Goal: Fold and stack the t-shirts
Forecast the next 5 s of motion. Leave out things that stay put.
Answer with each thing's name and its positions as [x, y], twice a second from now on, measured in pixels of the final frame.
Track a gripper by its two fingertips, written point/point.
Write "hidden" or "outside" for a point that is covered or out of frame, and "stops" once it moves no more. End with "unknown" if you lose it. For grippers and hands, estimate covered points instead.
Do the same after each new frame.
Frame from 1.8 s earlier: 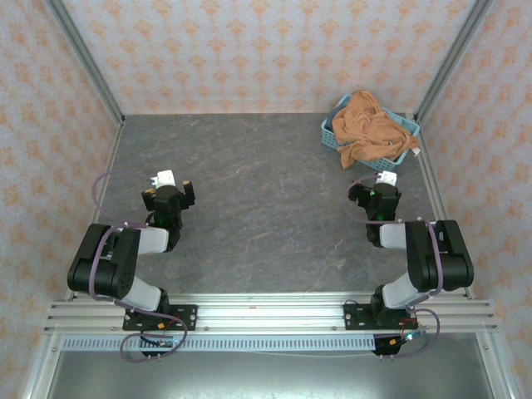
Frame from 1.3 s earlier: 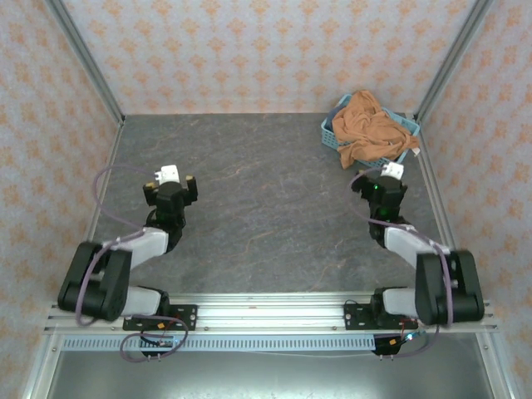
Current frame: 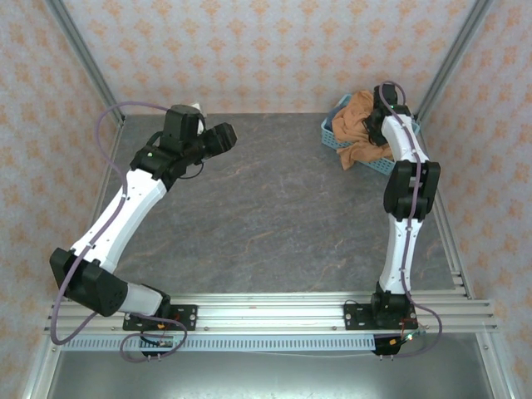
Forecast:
orange t-shirt: [368, 131] [313, 157] [257, 182] [201, 208] [202, 211] [219, 207] [291, 169] [274, 173] [247, 184] stops
robot's left gripper: [212, 141]/[231, 133] [210, 144]/[228, 137] [186, 148]/[205, 139] [169, 166]/[191, 155] [224, 197]/[250, 199] [256, 180]/[256, 180] [289, 96]/[289, 96] [218, 159]/[218, 159] [188, 224]/[197, 216] [182, 208]/[196, 196] [207, 205]/[223, 201]
robot's right gripper: [375, 133]/[375, 134] [378, 83]/[378, 83] [309, 57]/[309, 57] [236, 167]/[256, 170] [293, 180]/[307, 190] [310, 176]/[322, 188] [335, 168]/[346, 180] [329, 180]/[337, 195] [281, 175]/[291, 184] [253, 164]/[265, 169] [260, 171]/[261, 171]

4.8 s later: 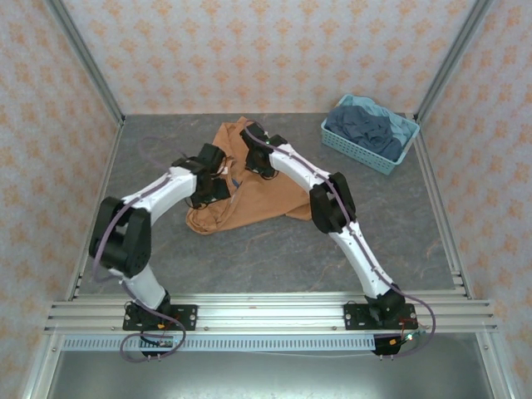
orange t-shirt: [247, 185] [249, 184] [267, 169] [242, 172] [250, 185] [253, 185] [254, 186] [253, 188] stops
robot's left gripper: [203, 201]/[221, 195] [214, 203]/[214, 203] [199, 168]/[199, 168] [176, 195]/[176, 195] [162, 209]/[169, 203] [189, 224]/[204, 214] [196, 215]/[196, 215] [192, 212]/[192, 212] [162, 229]/[168, 225] [176, 254]/[187, 244] [195, 259]/[203, 249]
robot's right gripper: [253, 167]/[262, 170] [271, 171]/[271, 171] [302, 129]/[302, 129] [341, 183]/[341, 183] [344, 226]/[344, 226] [339, 223]/[352, 235] [341, 229]/[348, 238] [346, 234]/[346, 234] [356, 229]/[356, 229] [351, 209]/[351, 209] [350, 210]/[350, 210]

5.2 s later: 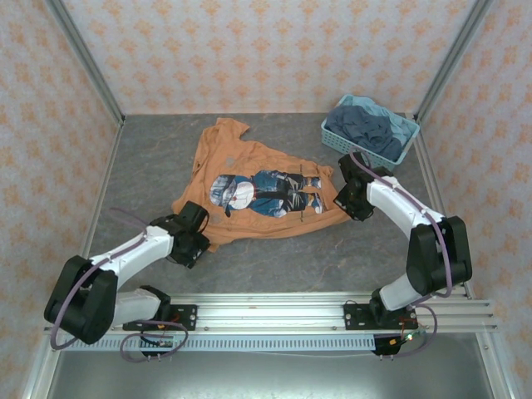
orange t-shirt: [249, 190] [249, 190] [249, 184] [249, 172] [248, 158] [237, 187] [218, 129] [222, 115] [233, 158] [240, 182] [249, 192]
robot's left gripper: [195, 259]/[203, 249] [206, 251]/[213, 242] [210, 248]/[210, 248] [169, 181]/[169, 181] [111, 135]/[111, 135] [94, 73]/[94, 73] [116, 40]/[116, 40] [129, 120]/[129, 120] [187, 239]/[187, 239] [176, 257]/[176, 257] [198, 267]/[198, 267]
robot's right gripper: [350, 211]/[350, 211] [350, 212]/[350, 212] [350, 215]/[350, 215] [349, 163]/[349, 163] [365, 123]/[365, 123] [347, 97]/[347, 97] [311, 62]/[311, 62] [326, 74]/[326, 74] [323, 192]/[323, 192] [340, 221]/[340, 221] [350, 237]/[350, 237]

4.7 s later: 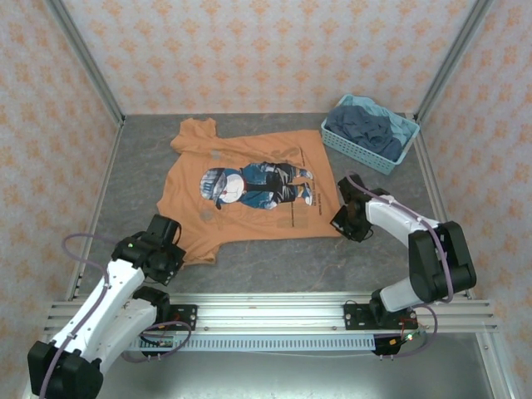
orange t-shirt: [244, 190] [252, 193] [257, 196] [257, 193] [258, 188] [258, 184] [258, 182] [256, 181] [256, 180] [256, 181] [254, 190]
robot's left gripper: [176, 266]/[176, 266] [217, 261]/[217, 261] [217, 248]/[217, 248] [202, 231]/[202, 231] [202, 189]/[202, 189] [201, 174]/[201, 174] [199, 164]/[199, 164] [188, 165]/[201, 160] [170, 222]/[185, 210] [172, 227]/[179, 221] [160, 231]/[160, 231]
robot's right gripper: [343, 232]/[343, 232] [354, 237]/[354, 237] [361, 234]/[361, 234] [359, 231]/[359, 231] [352, 208]/[352, 208] [352, 197]/[352, 197] [349, 191]/[349, 191] [344, 182]/[351, 188] [346, 196]/[356, 204] [343, 207]/[351, 213] [349, 218]/[349, 218]

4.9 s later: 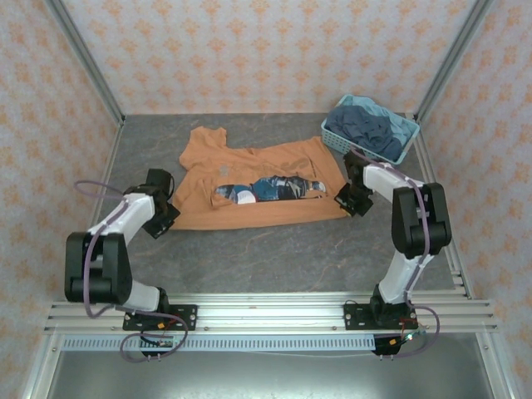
orange t-shirt: [254, 185] [255, 210] [255, 210] [255, 210] [255, 210] [255, 210] [250, 211] [244, 211] [239, 213] [236, 215] [238, 222]
robot's left gripper: [163, 227]/[163, 227] [147, 257]/[159, 246] [193, 233]/[207, 220] [212, 226]/[216, 223] [226, 214]/[226, 213] [229, 212]/[243, 206] [187, 216]/[194, 210] [155, 228]/[160, 222] [153, 203]/[162, 194] [181, 221]/[190, 214] [184, 229]/[194, 223]
robot's right gripper: [348, 212]/[348, 212] [346, 239]/[354, 244] [331, 214]/[344, 223] [323, 209]/[336, 219] [323, 211]/[335, 220] [324, 212]/[335, 221] [321, 205]/[331, 212] [314, 193]/[323, 199] [309, 186]/[317, 192] [312, 200]/[320, 206] [324, 211]/[333, 218]

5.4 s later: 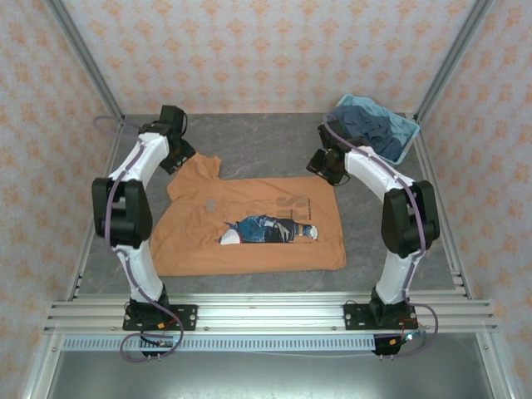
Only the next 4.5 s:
orange t-shirt: [239, 224] [239, 224] [239, 224] [239, 223] [239, 223] [239, 223] [240, 222] [240, 222] [241, 226] [245, 236]
robot's left gripper: [174, 167]/[186, 157] [181, 151]/[194, 144] [187, 158]/[190, 156] [196, 156]/[196, 156] [191, 148]/[191, 148] [191, 143]/[191, 143] [199, 137]/[199, 137] [202, 131]/[202, 131] [186, 161]/[186, 161] [168, 220]/[168, 220]
robot's right gripper: [313, 170]/[325, 177] [310, 163]/[322, 170] [324, 169]/[335, 176] [327, 176]/[332, 179] [331, 176]/[331, 176] [334, 177]/[334, 177] [334, 180]/[334, 180] [334, 182]/[334, 182] [334, 183]/[334, 183] [337, 214]/[337, 214]

